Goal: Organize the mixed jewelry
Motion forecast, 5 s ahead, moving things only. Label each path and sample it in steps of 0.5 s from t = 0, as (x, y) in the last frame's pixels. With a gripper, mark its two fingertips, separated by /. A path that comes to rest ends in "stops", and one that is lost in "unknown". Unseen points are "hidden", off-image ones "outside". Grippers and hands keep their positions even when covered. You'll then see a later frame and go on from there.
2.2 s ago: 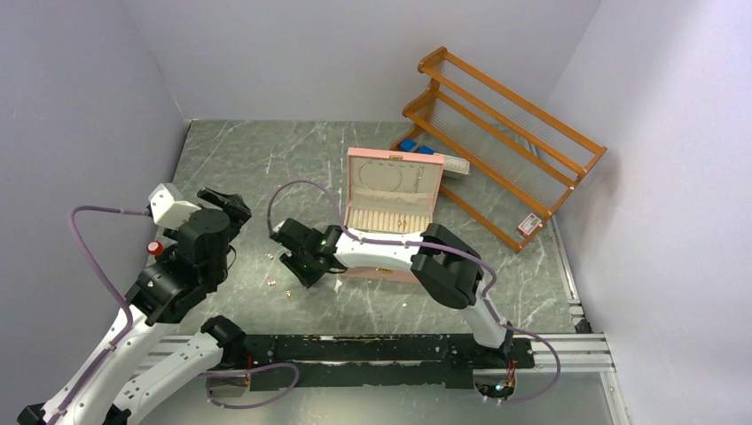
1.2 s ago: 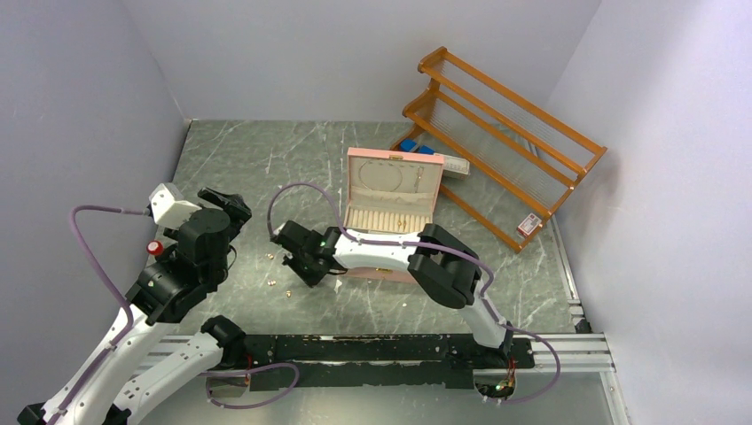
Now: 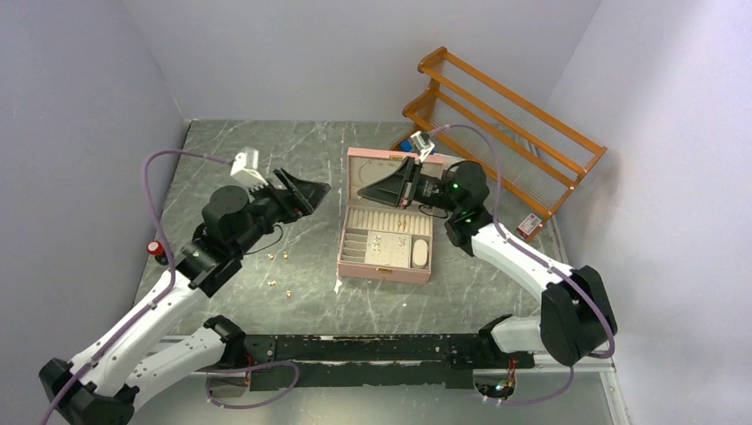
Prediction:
gold ring: (356, 193) (372, 183) (369, 188) (363, 191) (362, 191) (360, 191) (356, 191) (357, 188) (357, 186) (364, 191) (377, 198)
robot's left gripper: (307, 191)/(327, 184) (351, 187)/(352, 190) (359, 190)/(356, 194) (363, 192)/(359, 195) (362, 192)/(359, 195) (360, 193)/(360, 193) (353, 189)/(353, 189) (354, 188)/(354, 189) (356, 189)/(356, 190) (357, 189)/(357, 189) (345, 187)/(356, 189)
robot's right gripper: (359, 192)/(359, 192) (375, 180)/(375, 180) (370, 184)/(370, 184) (365, 187)/(365, 187) (364, 188)/(364, 188) (363, 188)/(363, 188) (369, 190)/(358, 192) (363, 177)/(366, 177) (362, 186)/(366, 185) stops

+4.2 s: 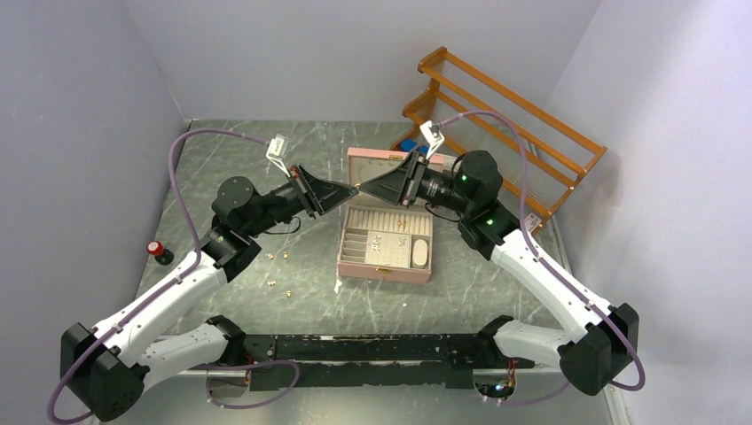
gold ring: (357, 187) (370, 194) (382, 201) (401, 215) hidden hidden hidden hidden hidden hidden hidden
robot's left gripper: (356, 189)/(357, 189) (356, 189)/(357, 189) (330, 185)/(347, 187) (329, 189)/(350, 190) (332, 192)/(353, 192) (333, 192)/(353, 192) (333, 192)/(353, 191) (332, 193)/(352, 192) (333, 195)/(353, 193) (329, 198)/(351, 194) (290, 232)/(318, 221)
robot's right gripper: (360, 186)/(364, 185) (361, 186)/(361, 186) (374, 193)/(376, 193) (413, 215)/(414, 215) (412, 223)/(414, 223) (412, 222)/(414, 222) (412, 222)/(414, 223) (411, 221)/(413, 221) (410, 217)/(418, 219) (407, 212)/(414, 213) (394, 213)/(404, 214)

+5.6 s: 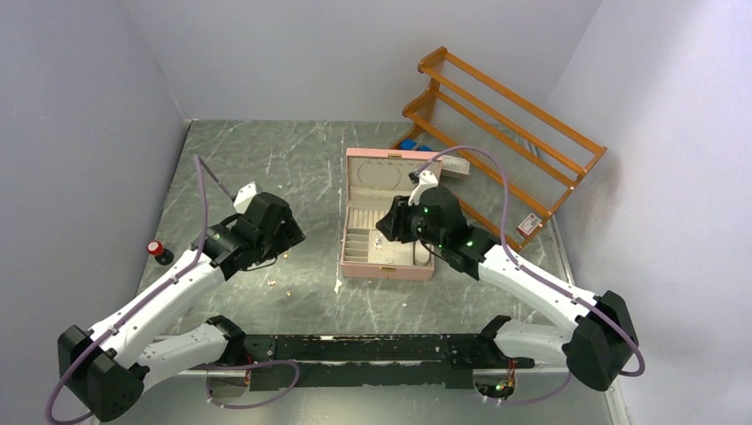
robot's left gripper: (274, 248)/(301, 233) (265, 230)/(295, 216) (270, 265)/(297, 251) (269, 281)/(292, 269) (270, 275)/(284, 269) (271, 278)/(277, 275) (268, 278)/(275, 274) (265, 287)/(269, 284) (266, 283)/(274, 279) stops
robot's right gripper: (377, 224)/(387, 222) (377, 241)/(387, 238) (388, 238)/(398, 236) (386, 241)/(397, 239) (383, 244)/(390, 242) stops

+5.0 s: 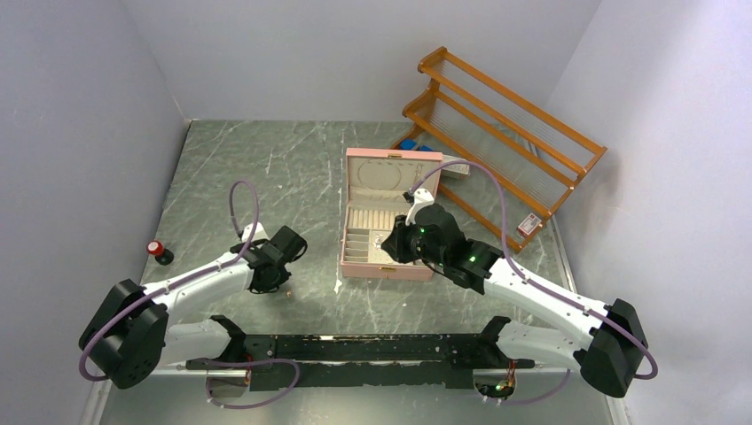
small gold earring: hidden hidden hidden hidden hidden (354, 210) (357, 207) (358, 205) (357, 207) (358, 210) (369, 217)
robot's left gripper: (270, 280)/(277, 277) (272, 278)/(276, 276) (272, 277)/(274, 276) (274, 275)/(274, 275) (309, 243)/(309, 243) (352, 212)/(352, 212) (357, 202)/(357, 202) (357, 204)/(357, 204) (357, 206)/(357, 205) (357, 206)/(357, 206) (344, 216)/(352, 206)
robot's right gripper: (382, 245)/(385, 244) (382, 245)/(385, 244) (382, 245)/(384, 244) (382, 245)/(384, 245) (365, 240)/(377, 238) (355, 215)/(364, 219) (363, 206)/(366, 212) (361, 204)/(362, 209) (359, 206)/(360, 208) (360, 207)/(360, 208) (377, 211)/(377, 211)

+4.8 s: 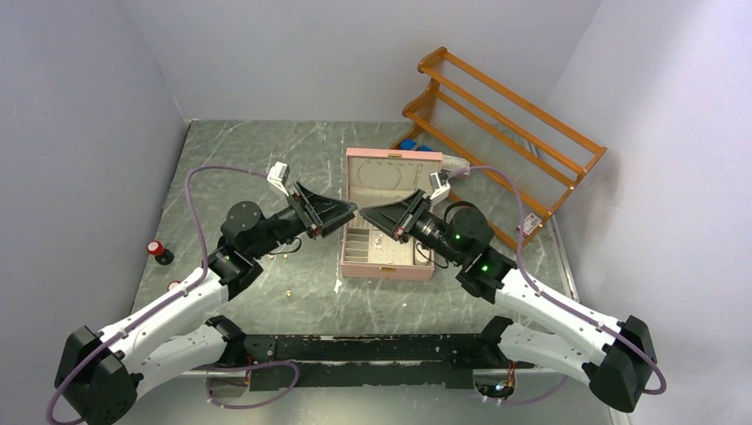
small gold earring: (358, 211) (381, 223) (389, 231) (389, 238) stops
robot's left gripper: (353, 213)/(356, 205) (329, 214)/(348, 205) (321, 224)/(349, 221) (326, 230)/(353, 230) stops
robot's right gripper: (362, 210)/(363, 210) (390, 217)/(391, 218) (396, 234)/(398, 234) (393, 239)/(395, 239) (390, 233)/(392, 233) (390, 235)/(392, 235) (390, 236)/(392, 236) (390, 236)/(392, 236) (390, 237)/(392, 237) (388, 238)/(391, 238) (383, 236)/(393, 237)

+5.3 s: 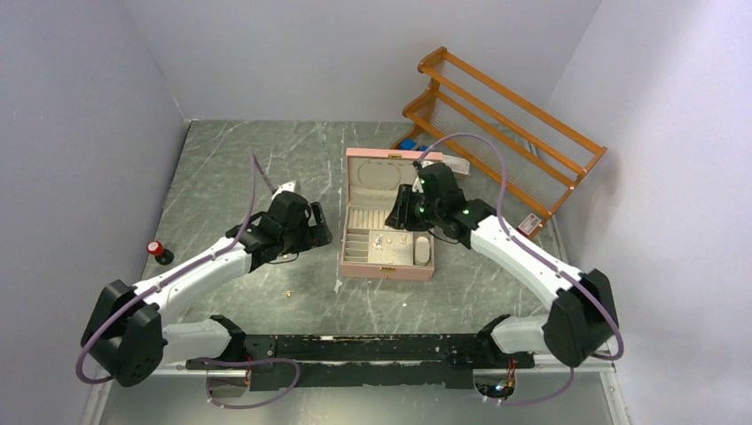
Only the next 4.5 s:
small gold earring: (289, 294) (289, 294) (289, 294) (289, 294) (292, 291) (314, 275) (345, 254) (354, 240) (353, 219) (353, 205)
robot's left gripper: (300, 243)/(330, 235) (274, 266)/(290, 259) (277, 289)/(291, 283) (284, 294)/(287, 293) (287, 295)/(288, 294) (310, 275)/(310, 275) (345, 252)/(345, 252) (351, 244)/(351, 244) (350, 214)/(350, 214) (349, 203)/(349, 204)
robot's right gripper: (387, 222)/(397, 223) (386, 222)/(395, 223) (387, 228)/(396, 229) (388, 230)/(396, 231) (389, 232)/(397, 232) (390, 231)/(397, 232) (379, 233)/(387, 233) (371, 228)/(380, 230) (365, 209)/(372, 218) (363, 201)/(367, 216)

